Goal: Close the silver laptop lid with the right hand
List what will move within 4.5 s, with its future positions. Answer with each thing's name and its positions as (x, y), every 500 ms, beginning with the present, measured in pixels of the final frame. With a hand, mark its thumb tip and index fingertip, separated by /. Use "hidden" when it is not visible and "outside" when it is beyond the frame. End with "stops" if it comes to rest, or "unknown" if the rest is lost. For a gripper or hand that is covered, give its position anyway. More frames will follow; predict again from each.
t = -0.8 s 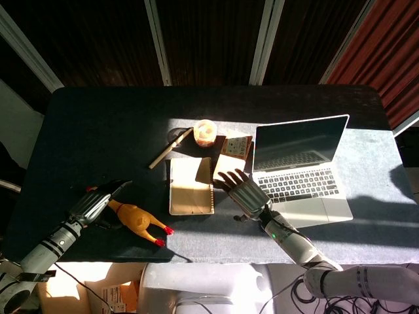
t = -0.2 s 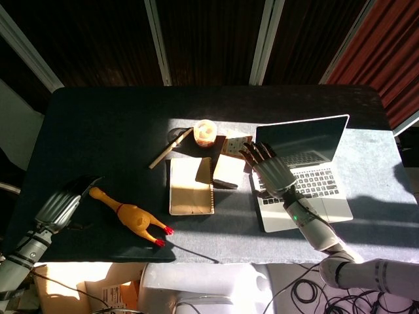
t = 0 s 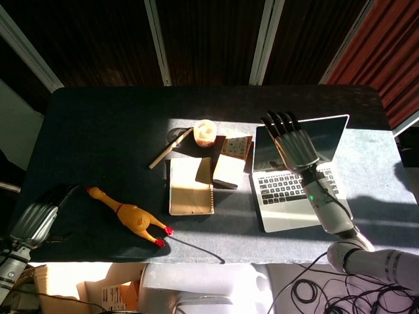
silver laptop: (301, 173) (301, 173) (301, 174) (303, 180) (305, 189) (307, 198) (305, 198) stops
left robot hand: (72, 234)/(79, 186) (58, 244)/(57, 197) (56, 245)/(52, 200) (59, 247)/(55, 202) (60, 250)/(58, 204) (59, 254)/(59, 207) (57, 256)/(58, 210) (56, 257)/(56, 211) (53, 258)/(50, 210) (60, 262)/(54, 215)
right robot hand: (270, 163)/(261, 118) (293, 145)/(293, 103) (295, 144)/(295, 112) (303, 156)/(301, 128) (315, 187)/(305, 154) (325, 221)/(307, 183) (325, 243)/(306, 205) (321, 248)/(303, 211) (325, 237)/(314, 195) (349, 237)/(354, 195)

